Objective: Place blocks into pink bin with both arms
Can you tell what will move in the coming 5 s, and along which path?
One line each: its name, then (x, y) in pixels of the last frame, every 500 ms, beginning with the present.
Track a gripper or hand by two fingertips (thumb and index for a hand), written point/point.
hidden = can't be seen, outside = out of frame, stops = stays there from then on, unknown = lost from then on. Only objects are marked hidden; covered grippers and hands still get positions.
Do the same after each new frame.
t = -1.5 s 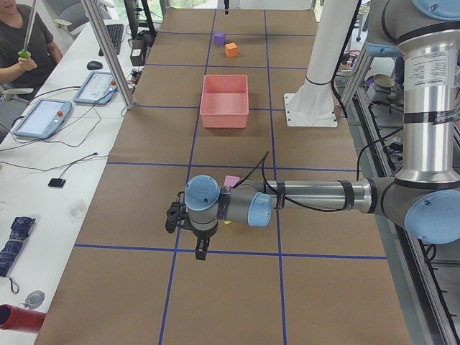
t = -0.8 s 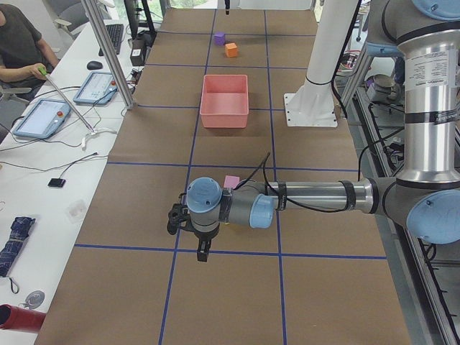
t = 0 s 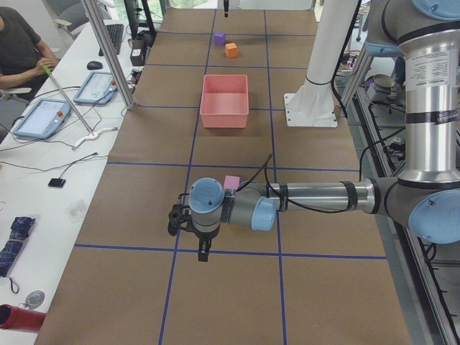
purple block: (219, 38) (219, 38) (219, 38) (219, 38) (219, 38) (219, 38) (217, 39) (214, 40) (216, 49) (226, 72) (232, 87)
human hand on the left: (49, 62)/(54, 67) (48, 60)/(53, 64) (46, 58)/(53, 62) (48, 55)/(55, 58) (59, 50)/(65, 54) (70, 45)/(75, 50) stops
robot's left gripper: (205, 255)/(209, 229) (202, 254)/(207, 228) (203, 251)/(205, 225) (203, 250)/(205, 224) (202, 249)/(204, 223) (203, 250)/(205, 224) (203, 250)/(205, 224) (201, 246)/(204, 220) (198, 241)/(201, 215) (194, 231)/(198, 206) (196, 207)/(201, 186)
robot's right gripper: (227, 19)/(227, 14) (225, 24)/(226, 18) (220, 30)/(222, 24) (219, 37)/(221, 32) (219, 39)/(222, 34) (220, 42)/(223, 36) (219, 40)/(220, 36) (210, 33)/(213, 29) (216, 54)/(221, 51) (228, 78)/(233, 75) (231, 88)/(236, 84)

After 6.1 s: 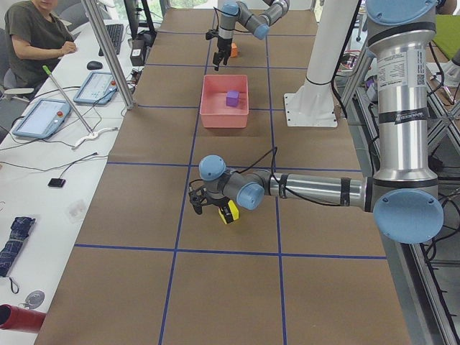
yellow block: (229, 213) (229, 213) (229, 213) (226, 206) (224, 184) (225, 150) (225, 116) (225, 99) (226, 102) (228, 107) (229, 109)
robot's left gripper: (228, 220)/(220, 201) (230, 219)/(223, 201) (234, 218)/(226, 201) (232, 215)/(227, 203) (217, 172)/(213, 162) (220, 110)/(216, 102) (229, 97)/(226, 90) (228, 101)/(226, 95) (229, 100)/(225, 90) (226, 98)/(221, 88) (225, 96)/(220, 85)
robot's right gripper: (217, 72)/(225, 67) (215, 67)/(223, 62) (211, 61)/(219, 56) (209, 54)/(217, 49) (211, 43)/(217, 38) (217, 35)/(220, 28) (222, 34)/(224, 27) (223, 37)/(225, 30) (226, 44)/(226, 38) (231, 49)/(228, 43) (232, 51)/(229, 44)

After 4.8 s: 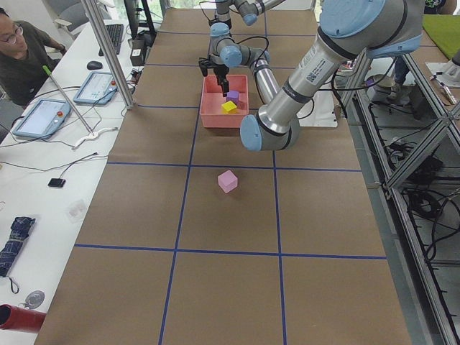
orange block: hidden hidden hidden hidden (216, 50) hidden hidden (212, 101) stops
robot's left gripper: (225, 97)/(220, 87) (225, 96)/(220, 85) (224, 95)/(219, 83) (224, 106)/(221, 93) (223, 133)/(222, 119) (218, 157)/(220, 142) (219, 169)/(221, 153) (221, 179)/(216, 164) (224, 185)/(216, 171) (229, 188)/(221, 174) (231, 186)/(222, 172)
robot's right gripper: (232, 50)/(228, 43) (233, 53)/(230, 46) (235, 54)/(233, 49) (226, 50)/(225, 46) (217, 60)/(219, 56) (221, 80)/(223, 76) (217, 91)/(219, 86) (215, 86)/(219, 80) (214, 67)/(219, 62) stops

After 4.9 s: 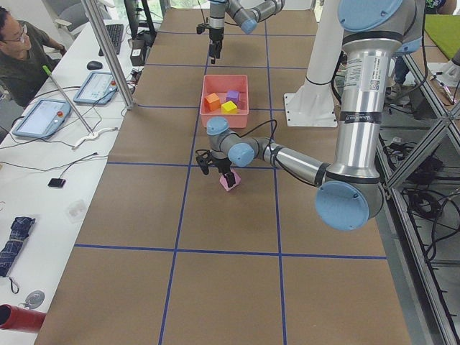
pink block: (230, 180) (229, 179) (230, 180) (230, 171) (227, 137) (220, 117) (214, 98) hidden hidden hidden hidden
robot's left gripper: (230, 187)/(222, 173) (233, 185)/(224, 171) (233, 185)/(226, 171) (232, 185)/(225, 173) (228, 144)/(224, 136) (217, 94)/(212, 87) (213, 98)/(209, 91) (214, 101)/(209, 93) (209, 116)/(204, 102) (208, 159)/(207, 141) (206, 205)/(212, 185)
robot's right gripper: (214, 65)/(219, 60) (213, 65)/(218, 60) (213, 64)/(218, 59) (213, 60)/(218, 56) (217, 50)/(221, 45) (220, 46)/(223, 40) (220, 47)/(223, 40) (220, 47)/(223, 41) (217, 42)/(220, 36) (218, 27)/(219, 21) (227, 14)/(227, 8)

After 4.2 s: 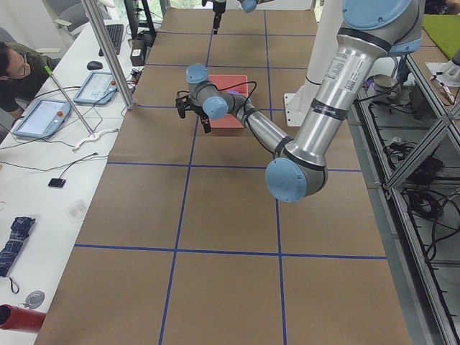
robot's left gripper: (208, 132)/(204, 117) (207, 180)/(209, 161) (207, 222)/(214, 200) (206, 241)/(214, 217) (209, 247)/(216, 223) (209, 244)/(213, 220) (208, 239)/(210, 215) stops
robot's right gripper: (216, 36)/(219, 30) (222, 20)/(223, 14) (229, 11)/(229, 5) (231, 8)/(231, 3) (232, 7)/(232, 2) (230, 6)/(230, 0) (232, 8)/(232, 2) stops

